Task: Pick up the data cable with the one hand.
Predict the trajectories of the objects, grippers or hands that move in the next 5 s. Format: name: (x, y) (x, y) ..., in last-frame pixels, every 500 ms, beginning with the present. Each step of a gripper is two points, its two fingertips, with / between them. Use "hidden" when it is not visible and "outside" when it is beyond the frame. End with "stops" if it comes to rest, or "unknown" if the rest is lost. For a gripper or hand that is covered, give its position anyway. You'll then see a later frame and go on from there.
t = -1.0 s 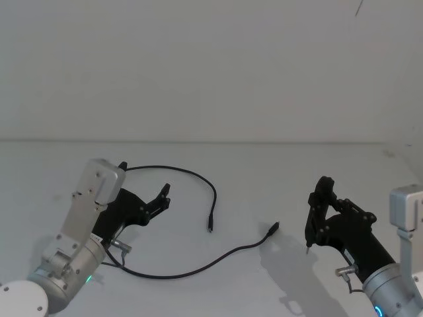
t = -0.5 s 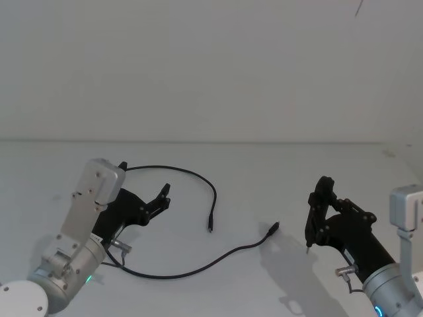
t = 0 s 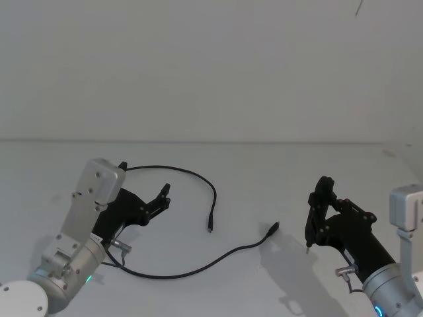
left gripper: (125, 162)/(169, 184) (127, 162)/(171, 185) (149, 179)/(187, 205) (170, 196)/(204, 225) (192, 214)/(222, 243) (206, 222)/(237, 248) (215, 228)/(245, 255) (218, 236)/(249, 264) (221, 240)/(249, 265) (227, 246)/(242, 260) (231, 250)/(236, 255)

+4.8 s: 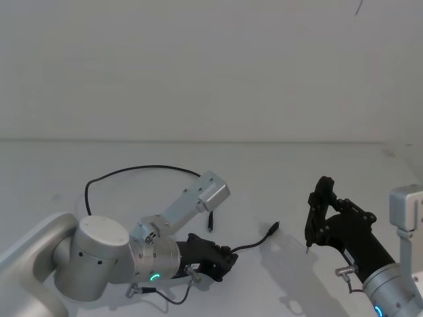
black data cable: (171, 223) (170, 223) (173, 220) (174, 216) stops
black test pen: (317, 211) (317, 210) (318, 182) (320, 160) (330, 146) (333, 143) (329, 144) (330, 144) (325, 148) (323, 151) (323, 153)
left gripper: (231, 250)/(237, 256) (231, 250)/(235, 254) (235, 243)/(238, 247) (233, 234)/(236, 239) (231, 231)/(234, 237) stops
right gripper: (313, 196)/(329, 192) (313, 195)/(329, 190) (315, 165)/(332, 163) (317, 143)/(334, 141) (326, 129)/(343, 129) (330, 125)/(347, 126) (327, 125)/(344, 126) (327, 125)/(344, 125) (322, 129)/(339, 129) (320, 132)/(337, 132) (319, 134)/(336, 134)

